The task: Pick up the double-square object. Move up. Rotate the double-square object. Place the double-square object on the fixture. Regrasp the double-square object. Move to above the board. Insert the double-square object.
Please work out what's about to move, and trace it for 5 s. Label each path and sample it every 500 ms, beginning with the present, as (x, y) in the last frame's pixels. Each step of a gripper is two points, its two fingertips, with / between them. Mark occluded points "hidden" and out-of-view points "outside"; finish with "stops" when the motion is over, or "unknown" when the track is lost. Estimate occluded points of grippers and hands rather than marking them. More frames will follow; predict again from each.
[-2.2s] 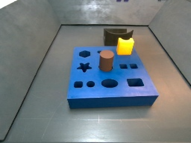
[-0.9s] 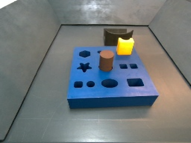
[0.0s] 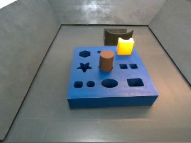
purple double-square object: hidden (103, 1) (108, 4) (116, 8) (124, 15) (130, 31) (134, 44) (138, 53) (138, 51) (141, 50) (140, 50)
gripper: outside outside outside outside outside (138, 30)/(124, 30) (140, 47)/(127, 48) (144, 49)/(131, 50) (144, 47)/(132, 47) (147, 46)/(135, 47) (145, 46)/(132, 46)

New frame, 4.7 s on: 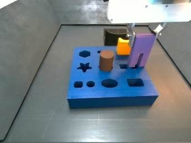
purple double-square object: (141, 50) (140, 50) (138, 51) (134, 51) (133, 54) (132, 57) (131, 60) (131, 59) (132, 57) (131, 54) (129, 53)
blue board with shaped holes: (110, 78) (110, 78) (110, 78) (110, 78) (110, 78) (110, 78) (110, 79) (110, 78) (111, 77) (110, 73) (109, 71)
brown cylinder: (107, 61) (107, 61) (107, 61) (107, 61) (107, 61) (107, 61) (107, 61) (107, 61) (107, 60) (107, 57) (106, 55)
yellow arch block: (125, 47) (125, 47) (125, 47) (125, 47) (125, 47) (125, 47) (125, 47) (125, 47) (125, 45) (123, 43) (122, 42)
gripper: (147, 46)/(135, 46) (142, 47)/(129, 46) (143, 47)/(131, 48) (140, 47)/(128, 47) (140, 47)/(128, 47) (138, 56)/(126, 57) (136, 59)/(125, 59) (137, 58)/(125, 59) (136, 57)/(125, 57) (136, 52)/(125, 52) (135, 52)/(124, 52)

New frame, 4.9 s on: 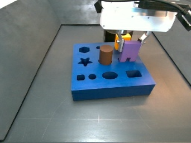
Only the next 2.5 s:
purple double-square object: (130, 52) (128, 54) (127, 56) (126, 59) stops
blue board with shaped holes: (110, 71) (108, 72) (106, 74) (105, 78) stops
brown cylinder: (106, 55) (104, 56) (103, 58) (102, 60) stops
yellow arch block: (123, 42) (122, 42) (120, 44) (119, 46) stops
gripper: (135, 52)/(124, 52) (134, 54)/(123, 54) (132, 56)/(121, 56) (130, 61)/(119, 61) stops

